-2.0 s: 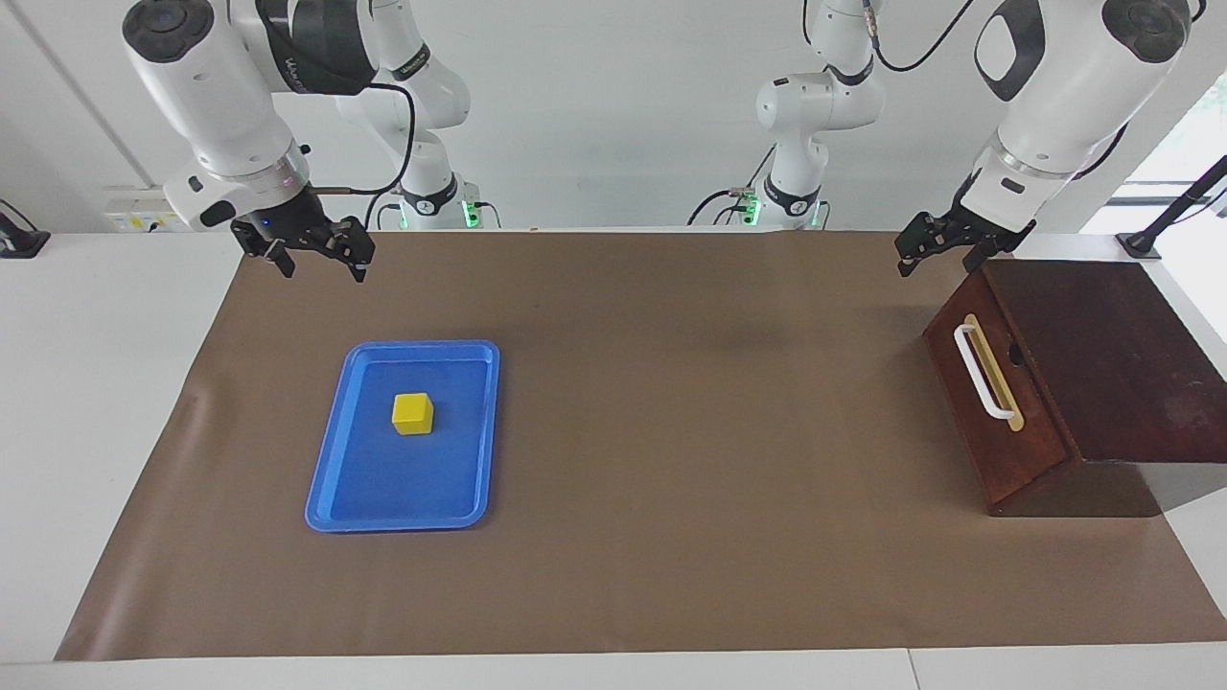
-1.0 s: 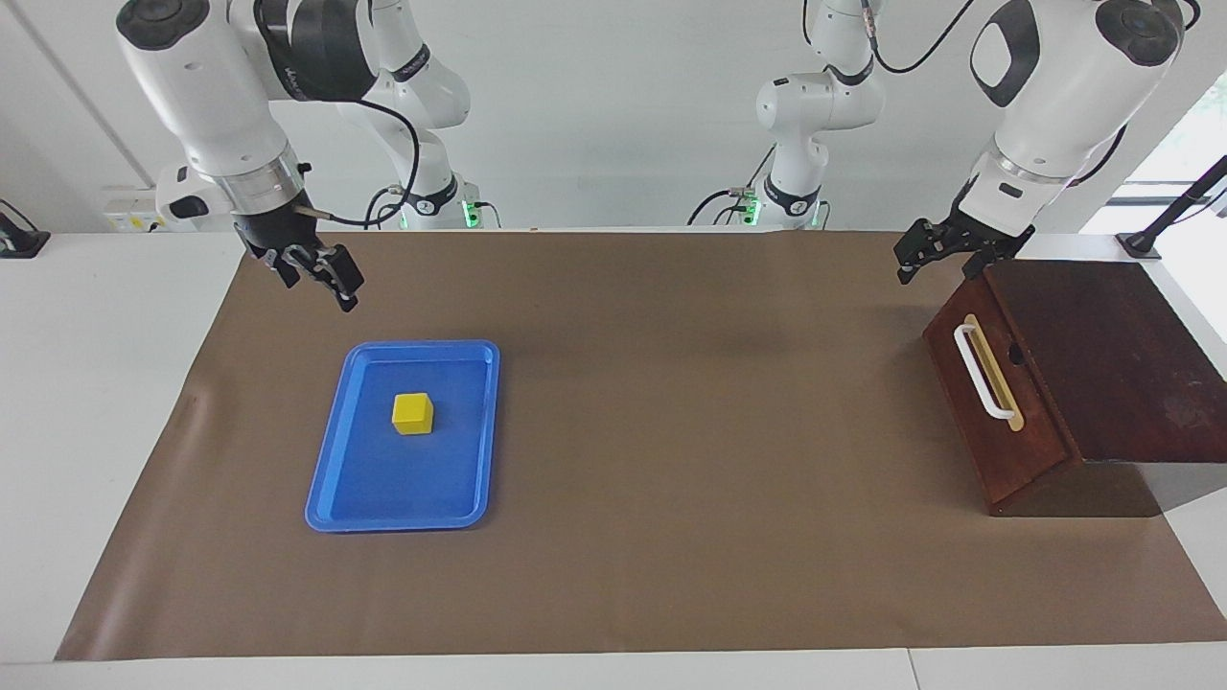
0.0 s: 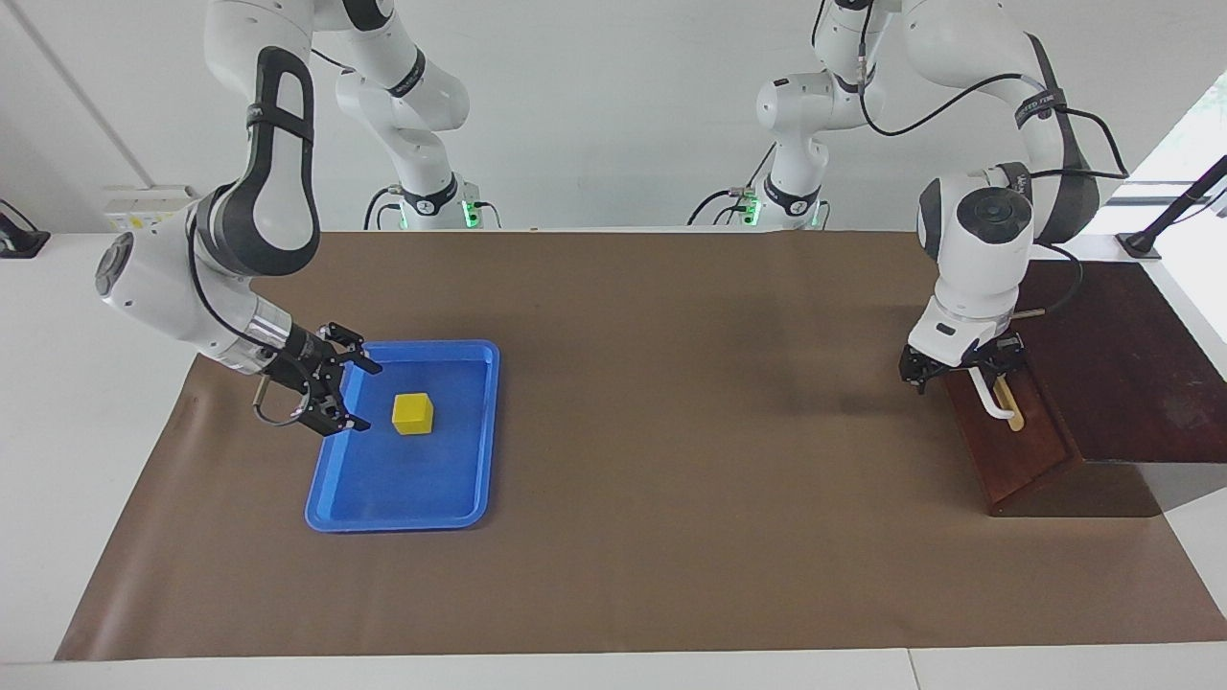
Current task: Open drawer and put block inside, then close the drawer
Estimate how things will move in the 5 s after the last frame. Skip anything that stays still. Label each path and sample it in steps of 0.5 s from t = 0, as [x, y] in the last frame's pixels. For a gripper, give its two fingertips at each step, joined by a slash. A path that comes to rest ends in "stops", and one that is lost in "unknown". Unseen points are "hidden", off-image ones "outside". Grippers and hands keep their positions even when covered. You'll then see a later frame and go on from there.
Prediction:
yellow block: [412, 414] [412, 414] [412, 414] [412, 414] [412, 414] [412, 414] [415, 416] [446, 416] [539, 407] [635, 387] [679, 378]
wooden drawer with white handle: [1053, 378] [1050, 378] [1016, 378] [964, 378] stops
robot's left gripper: [924, 390]/[987, 384] [924, 395]/[987, 390] [880, 407]/[940, 401] [824, 405]/[882, 398] [827, 401]/[885, 391] [839, 370]/[898, 354] [849, 331]/[891, 299] [856, 333]/[880, 292] [859, 327]/[873, 282] [816, 352]/[809, 301] [751, 398]/[733, 346]
robot's right gripper: [377, 374]/[366, 427] [391, 380]/[383, 430] [400, 393]/[392, 441] [405, 399]/[396, 446] [407, 400]/[398, 445] [410, 408]/[403, 441] [412, 411]/[407, 438] [429, 415]/[423, 445] [533, 407]/[533, 439] [628, 381]/[632, 411] [665, 374]/[670, 403]

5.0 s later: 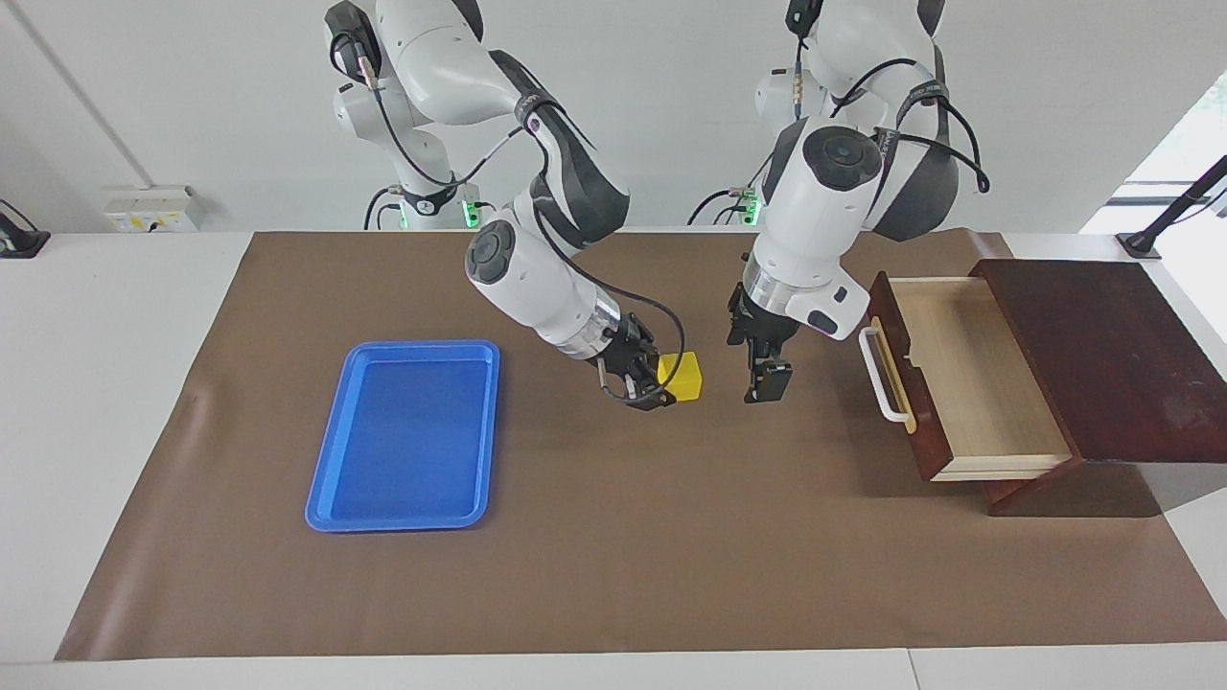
yellow block: [679, 378] [679, 381] [679, 382] [679, 383] [679, 383] [679, 383] [722, 373] [788, 358] [920, 336] [970, 349] [955, 365]
robot's left gripper: [754, 399]/[737, 346] [706, 390]/[691, 340] [696, 397]/[682, 349] [694, 397]/[685, 369] [695, 397]/[686, 369] [695, 397]/[686, 369] [702, 396]/[693, 368] [803, 370]/[794, 340] [939, 350]/[932, 319] [987, 365]/[980, 336] [969, 382]/[964, 355]
robot's right gripper: [665, 373]/[670, 402] [665, 377]/[670, 406] [665, 378]/[669, 407] [666, 379]/[671, 408] [667, 380]/[672, 408] [667, 380]/[672, 409] [652, 379]/[655, 428] [558, 386]/[563, 436] [410, 317]/[445, 352] [309, 255]/[372, 265] [285, 263]/[352, 267]

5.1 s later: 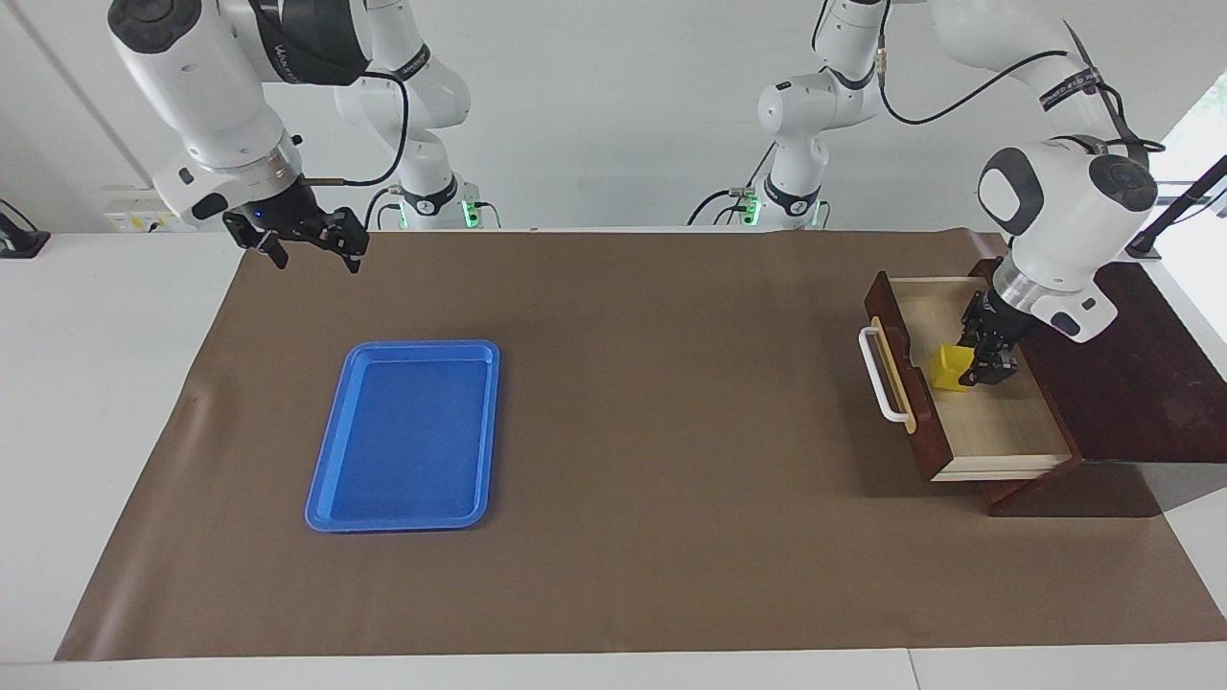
yellow block: [953, 368] [951, 368] [951, 368] [951, 368] [964, 368] [995, 368] hidden hidden hidden hidden hidden
wooden drawer with white handle: [964, 378] [964, 378] [964, 378] [964, 378] [972, 378] [1008, 378] [1049, 378] stops
robot's left gripper: [967, 382]/[962, 355] [970, 382]/[959, 349] [950, 376]/[929, 328] [888, 385]/[876, 337] [909, 386]/[895, 339] [967, 386]/[947, 339] [1014, 383]/[991, 337] [1020, 382]/[999, 337] [995, 356]/[994, 311] [920, 292]/[965, 266] [905, 275]/[962, 263]

